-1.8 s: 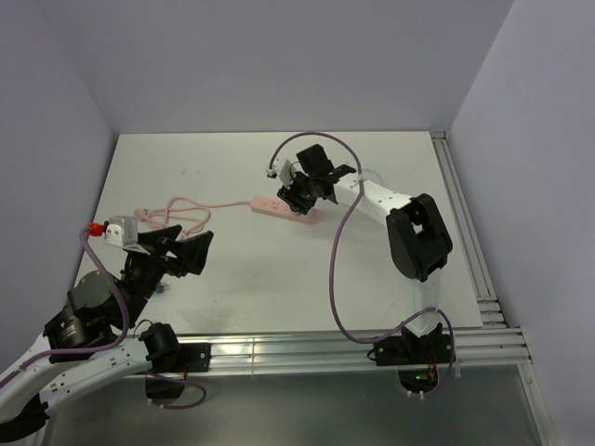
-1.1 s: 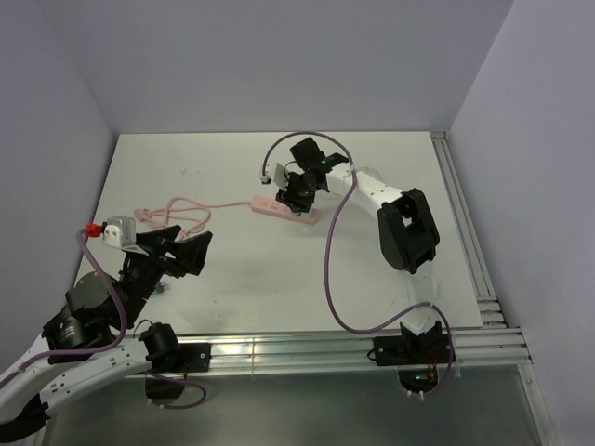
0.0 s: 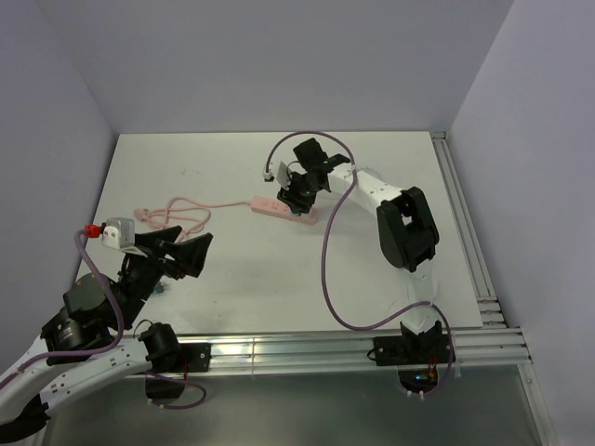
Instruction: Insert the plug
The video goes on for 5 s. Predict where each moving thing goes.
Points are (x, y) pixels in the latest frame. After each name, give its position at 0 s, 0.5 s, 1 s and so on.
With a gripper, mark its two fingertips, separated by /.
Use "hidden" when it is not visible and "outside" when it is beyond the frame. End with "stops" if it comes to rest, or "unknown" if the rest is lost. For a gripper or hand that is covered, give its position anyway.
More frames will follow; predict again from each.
robot's left gripper: (181, 227)/(210, 233) (181, 227)/(210, 232) (192, 231)/(225, 232) (211, 228)/(246, 229) (220, 238)/(251, 236) (233, 250)/(262, 247) (238, 249)/(267, 247) (240, 248)/(268, 247) (236, 246)/(263, 246) (211, 246)/(243, 237) (182, 240)/(210, 220)
robot's right gripper: (295, 213)/(298, 201) (293, 215)/(299, 197) (286, 194)/(300, 168) (327, 187)/(361, 185) (395, 235)/(412, 262) (416, 261)/(425, 291) (423, 272)/(431, 300) (424, 267)/(434, 296) (427, 268)/(435, 297) (427, 262)/(439, 290) (401, 232)/(421, 257)

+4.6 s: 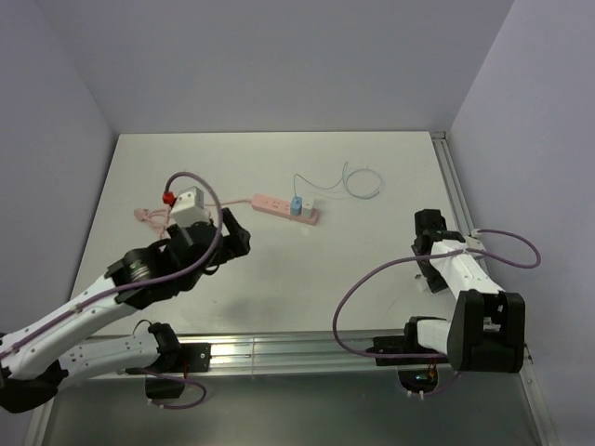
teal plug adapter: hidden (153, 288) (153, 288) (153, 288) (153, 288) hidden hidden (222, 224) (271, 255) (281, 259) (277, 257)
robot's left gripper: (213, 242)/(246, 233) (172, 245)/(197, 222) (153, 287)/(165, 256) (146, 291)/(153, 261) (153, 294)/(157, 271) (152, 289)/(153, 280) (165, 242)/(171, 234) (222, 226)/(228, 227) (270, 254)/(276, 261) (278, 256)/(284, 265) (275, 255)/(281, 264)
robot's right gripper: (426, 259)/(439, 287) (398, 234)/(420, 259) (397, 235)/(420, 259) (392, 240)/(417, 264) (385, 241)/(411, 263) (371, 238)/(399, 256) (345, 234)/(373, 242) (324, 230)/(347, 230) (303, 235)/(325, 236) (280, 252)/(300, 249) (276, 265)/(294, 259)

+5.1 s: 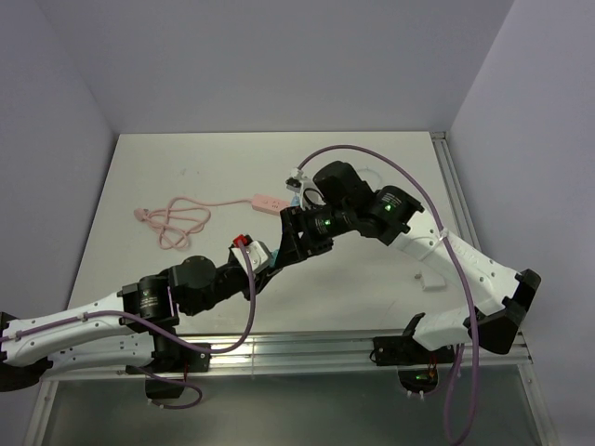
teal plug adapter: (277, 257) hidden hidden hidden (282, 221) hidden hidden (285, 203) stops
robot's left gripper: (275, 256)/(282, 265) (276, 256)/(282, 266) (275, 257)/(281, 266) (271, 252)/(282, 266) (202, 236)/(234, 237) (194, 238)/(229, 230) (192, 232)/(223, 220) (196, 234)/(224, 222) (203, 236)/(231, 225) stops
robot's right gripper: (276, 265)/(293, 259) (273, 262)/(286, 258) (266, 265)/(280, 261) (268, 261)/(280, 258) (273, 210)/(285, 199) (265, 195)/(270, 181) (276, 207)/(279, 194) (281, 208)/(284, 197) stops

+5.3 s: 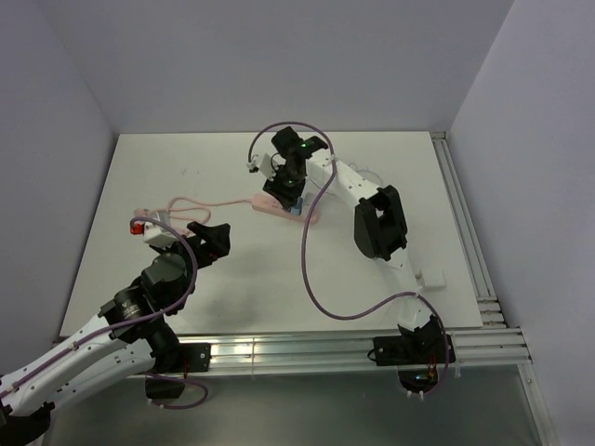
large white charger: (431, 279) (431, 279) (431, 279) (431, 279) (431, 279) (431, 279) (431, 279) (430, 276) (421, 260) (412, 243) (336, 245)
robot's left gripper: (200, 235)/(226, 224) (200, 235)/(226, 224) (201, 238)/(228, 228) (200, 244)/(226, 232) (198, 243)/(223, 231) (199, 249)/(222, 236) (212, 252)/(237, 241) (219, 247)/(242, 237) (218, 246)/(241, 236) (220, 248)/(243, 240) (229, 256)/(251, 252)
robot's right gripper: (286, 210)/(290, 199) (286, 212)/(290, 201) (285, 211)/(290, 200) (277, 202)/(289, 178) (276, 157)/(305, 137) (358, 170)/(384, 191) (420, 237)/(430, 269) (437, 265)/(445, 295) (431, 270)/(438, 288) (415, 245)/(426, 261) (320, 236)/(332, 227)

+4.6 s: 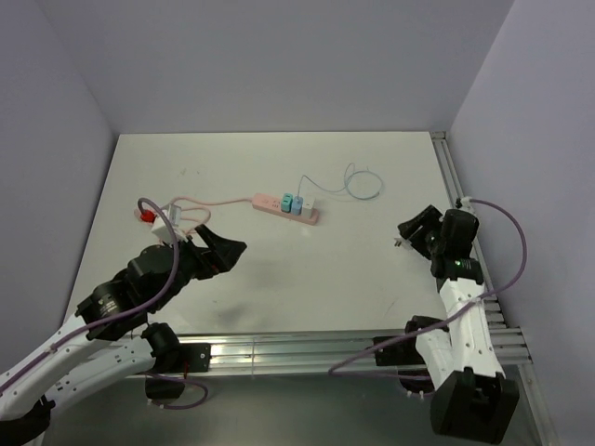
large white charger: (410, 240) (323, 256) (280, 289) (276, 289) (273, 287) (273, 281) (272, 275) (257, 225) (260, 178) (272, 189) (272, 197)
robot's left gripper: (220, 249)/(244, 243) (233, 258)/(256, 253) (248, 277)/(268, 271) (264, 291)/(279, 287) (271, 293)/(284, 290) (281, 293)/(288, 291) (266, 277)/(275, 276) (244, 221)/(255, 223) (251, 176)/(261, 179) (267, 186)/(276, 189) (267, 195)/(276, 197)
robot's right gripper: (399, 225)/(413, 237) (296, 260)/(304, 243) (275, 308)/(281, 284) (274, 300)/(282, 276) (274, 300)/(281, 276) (278, 300)/(285, 277) (286, 290)/(306, 258) (312, 275)/(340, 258) (320, 271)/(349, 264) (323, 273)/(352, 269) (322, 274)/(351, 270)

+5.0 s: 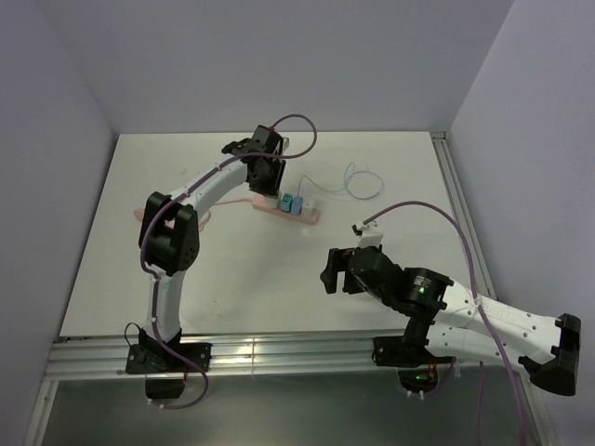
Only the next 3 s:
robot's left gripper: (267, 194)/(277, 196) (268, 196)/(278, 198) (269, 196)/(278, 198) (270, 198)/(279, 200) (272, 196)/(281, 198) (255, 195)/(283, 200) (227, 178)/(258, 178)

